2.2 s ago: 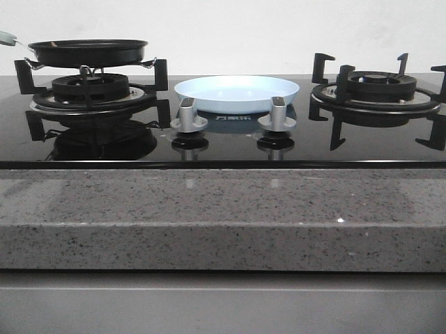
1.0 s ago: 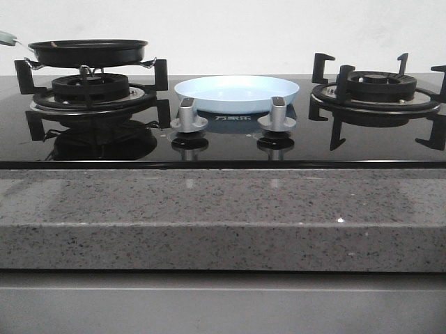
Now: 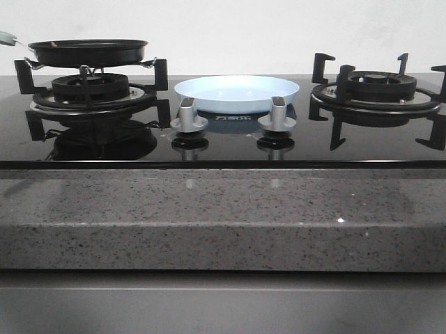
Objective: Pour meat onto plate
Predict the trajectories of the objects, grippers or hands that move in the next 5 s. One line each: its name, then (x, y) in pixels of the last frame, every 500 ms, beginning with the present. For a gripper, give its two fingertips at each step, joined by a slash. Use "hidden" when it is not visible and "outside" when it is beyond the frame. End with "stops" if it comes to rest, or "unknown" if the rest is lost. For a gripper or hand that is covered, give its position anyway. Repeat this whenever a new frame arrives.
light blue plate: (237, 94) (237, 94) (237, 94) (237, 94) (237, 94) (237, 94) (237, 94) (236, 94) (233, 94) (234, 82) (238, 44)
robot's right gripper: outside outside outside outside (314, 12)/(356, 14) (299, 46)/(326, 46) (277, 72)/(300, 72) (273, 89)/(296, 90) (278, 89)/(281, 89) (283, 59)/(285, 59) (298, 21)/(301, 22)

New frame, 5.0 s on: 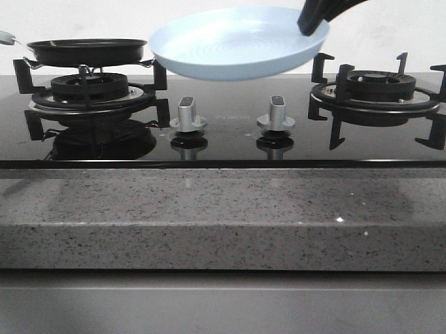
light blue plate: (238, 44) (237, 79) (236, 105) stops
robot's right gripper: (299, 22)/(301, 22) (301, 74)/(303, 75) stops

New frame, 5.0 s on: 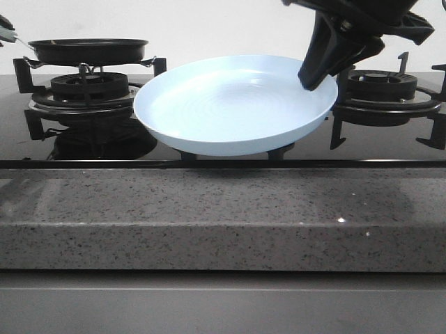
black frying pan: (86, 52) (88, 46) hidden hidden (174, 0) (183, 7) (181, 10) (186, 11) (192, 10) hidden hidden
brown meat slices: hidden (89, 45) hidden hidden hidden (185, 14) (201, 79) (208, 109) (208, 112) stops

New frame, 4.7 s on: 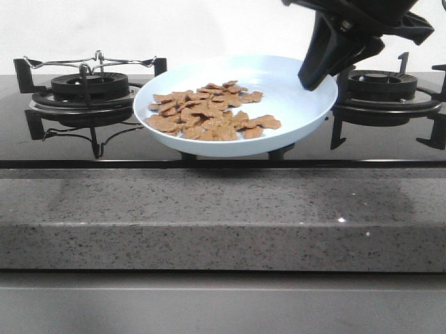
light blue plate: (236, 106) (236, 106) (236, 106) (236, 106) (236, 106) (236, 106) (236, 106) (236, 106) (236, 106) (232, 96) (228, 87)
black frying pan: hidden (77, 17) (87, 38) (87, 46) (88, 52) stops
brown meat slices: (208, 113) (208, 113) (208, 113) (208, 113) (208, 113) (208, 113) (208, 113) (208, 113) (208, 113) (208, 102) (207, 92)
robot's right gripper: (300, 73)/(303, 74) (300, 73)/(303, 74) (300, 74)/(303, 74) (300, 74)/(303, 74) (300, 74)/(303, 74) (300, 74)/(303, 74) (300, 74)/(303, 74) (300, 74)/(303, 74) (300, 74)/(303, 74) (316, 50)/(318, 51) (293, 14)/(295, 15)

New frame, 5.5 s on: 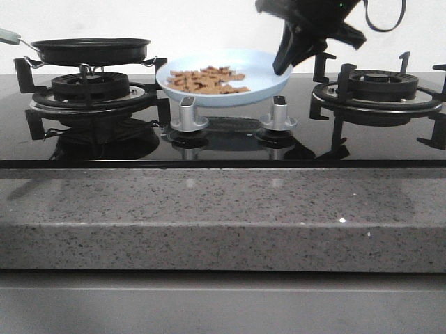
light blue plate: (224, 78) (234, 98) stops
brown meat slices: (206, 81) (215, 98) stops
robot's right gripper: (275, 64)/(277, 65) (280, 78)/(289, 81) (302, 10)/(325, 15) outside/(442, 4) outside outside outside outside stops

